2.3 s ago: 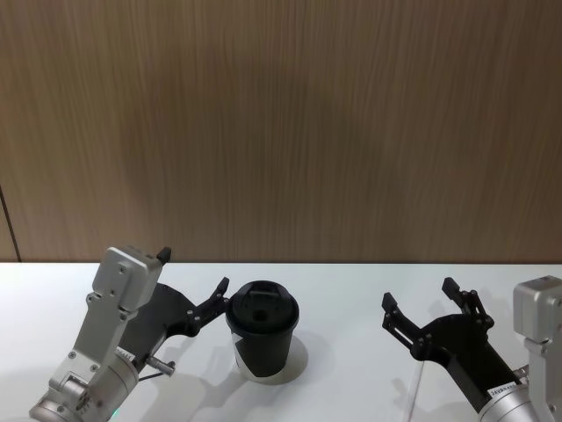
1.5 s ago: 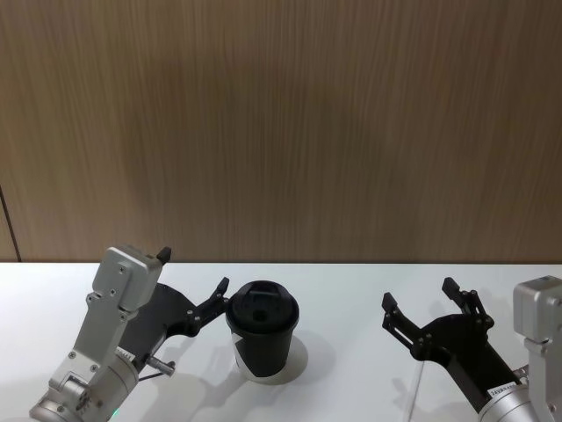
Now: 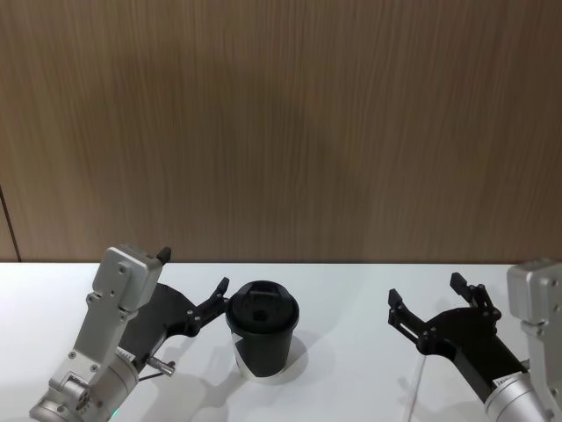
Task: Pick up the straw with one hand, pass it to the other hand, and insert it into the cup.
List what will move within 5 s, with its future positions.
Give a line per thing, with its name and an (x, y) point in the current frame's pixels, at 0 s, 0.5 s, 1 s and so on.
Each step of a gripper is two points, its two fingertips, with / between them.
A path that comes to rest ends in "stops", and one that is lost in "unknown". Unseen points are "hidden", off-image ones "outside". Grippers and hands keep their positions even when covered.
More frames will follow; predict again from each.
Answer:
robot's right gripper: (395, 295)/(456, 279) (398, 307)/(458, 290) (398, 332)/(459, 321) (388, 362)/(448, 355) (382, 366)/(441, 359) (380, 363)/(438, 355) (389, 364)/(447, 357) (399, 367)/(456, 361) (404, 372)/(461, 365) (402, 379)/(460, 371) (397, 389)/(455, 379)

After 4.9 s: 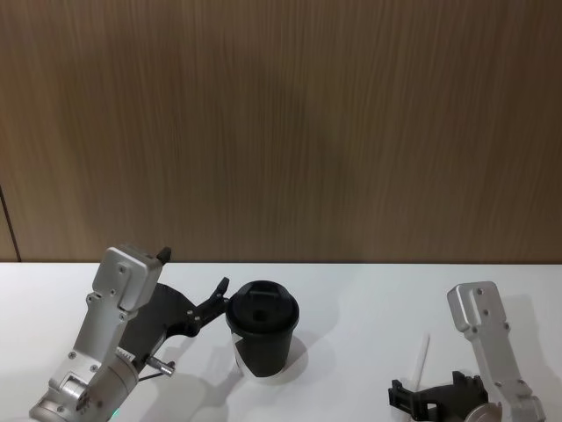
white straw: (416, 383) (419, 384) (422, 385) (420, 386) (417, 384) (417, 356) (416, 309) (415, 259) (408, 231) (391, 242) (380, 254)
robot's left gripper: (167, 249)/(223, 280) (167, 249)/(223, 280) (167, 249)/(223, 280) (167, 249)/(223, 280) (167, 249)/(223, 280) (167, 249)/(223, 280) (167, 249)/(223, 280) (186, 235)/(241, 267) (225, 215)/(278, 248) (263, 201)/(313, 232) (271, 192)/(315, 215)
robot's right gripper: (398, 387)/(456, 378) (396, 392)/(454, 381) (405, 392)/(441, 385) (419, 401)/(428, 399) (423, 401)/(425, 401) (423, 370)/(425, 369) (421, 314)/(423, 314) (419, 259)/(420, 259) (412, 225)/(413, 225) (396, 244)/(397, 244) (377, 264)/(378, 263)

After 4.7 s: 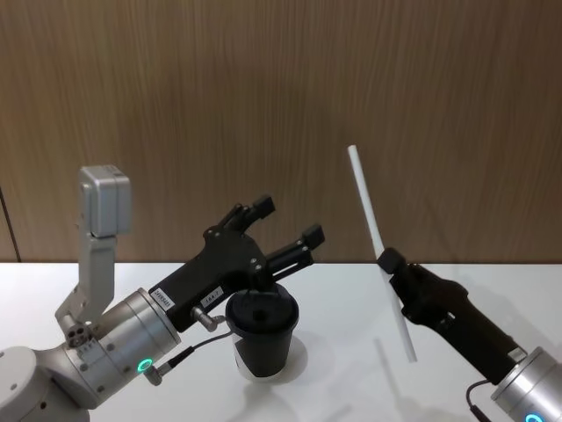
white straw: (383, 254) (378, 254) (374, 253) (361, 270) (345, 285) (336, 282) (342, 269) (344, 262) (339, 264) (334, 271) (328, 278)
robot's left gripper: (270, 198)/(319, 227) (268, 190)/(308, 208) (260, 191)/(292, 201) (262, 197)/(289, 203) (266, 204)/(293, 209) (276, 205)/(302, 210) (271, 206)/(296, 210) (271, 208)/(296, 213) (276, 210)/(301, 215) (284, 210)/(309, 216) (294, 213)/(318, 218)
robot's right gripper: (387, 256)/(388, 255) (375, 263)/(376, 263) (379, 258)/(380, 258) (370, 274)/(371, 273) (351, 291)/(352, 290) (340, 290)/(341, 289) (348, 274)/(349, 273) (350, 266)/(351, 266) (345, 268)/(346, 267) (340, 273)/(341, 272) (333, 283)/(334, 282)

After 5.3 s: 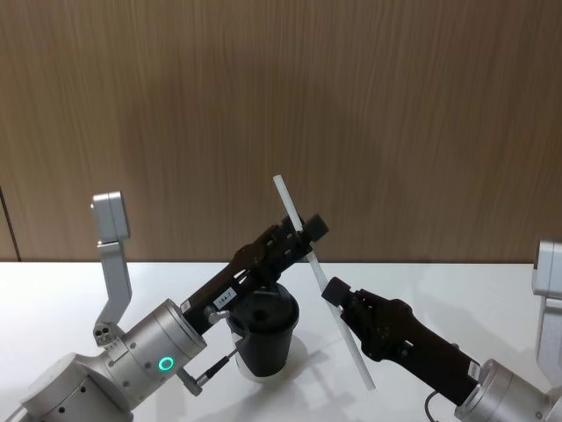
white straw: (324, 282) (324, 287) (325, 292) (321, 297) (300, 302) (286, 287) (279, 245) (272, 224) (254, 221) (233, 221) (229, 222)
robot's left gripper: (299, 214)/(321, 220) (308, 217)/(321, 221) (306, 226)/(311, 227) (298, 235)/(301, 236) (287, 241)/(289, 241) (277, 228)/(278, 228) (277, 180)/(279, 180) (284, 161)/(286, 163) (267, 152)/(269, 153) (237, 159)/(239, 160) (233, 164)/(236, 165)
robot's right gripper: (331, 287)/(332, 286) (331, 289)/(331, 288) (332, 289)/(333, 288) (331, 290)/(332, 289) (320, 293)/(331, 284) (312, 299)/(336, 280) stops

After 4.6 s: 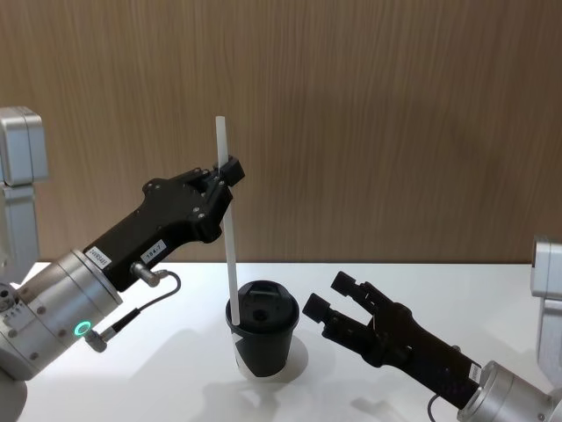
white straw: (228, 221) (229, 222) (230, 223) (232, 223) (235, 221) (233, 217) (228, 213) (235, 204) (250, 197) (259, 205) (257, 214)
robot's left gripper: (234, 160)/(237, 161) (234, 165)/(236, 167) (235, 170)/(237, 171) (237, 168)/(240, 169) (240, 167)/(243, 169) (243, 165)/(246, 166) (231, 163)/(233, 164) (240, 154)/(243, 155) (258, 143)/(260, 145) (269, 154)/(271, 155) (267, 161)/(269, 163)

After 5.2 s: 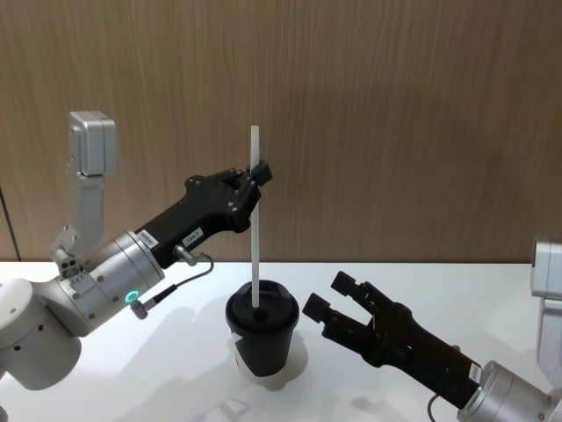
white straw: (256, 216) (254, 219) (257, 222) (259, 226) (263, 231) (267, 236) (265, 263) (259, 298) stops
robot's left gripper: (263, 164)/(266, 165) (262, 168)/(264, 169) (265, 171)/(267, 172) (267, 175)/(269, 176) (271, 178)/(273, 180) (277, 187)/(278, 188) (276, 191)/(281, 194) (270, 189)/(293, 201) (253, 161)/(296, 185) (213, 146)/(264, 172) (152, 170)/(210, 194)

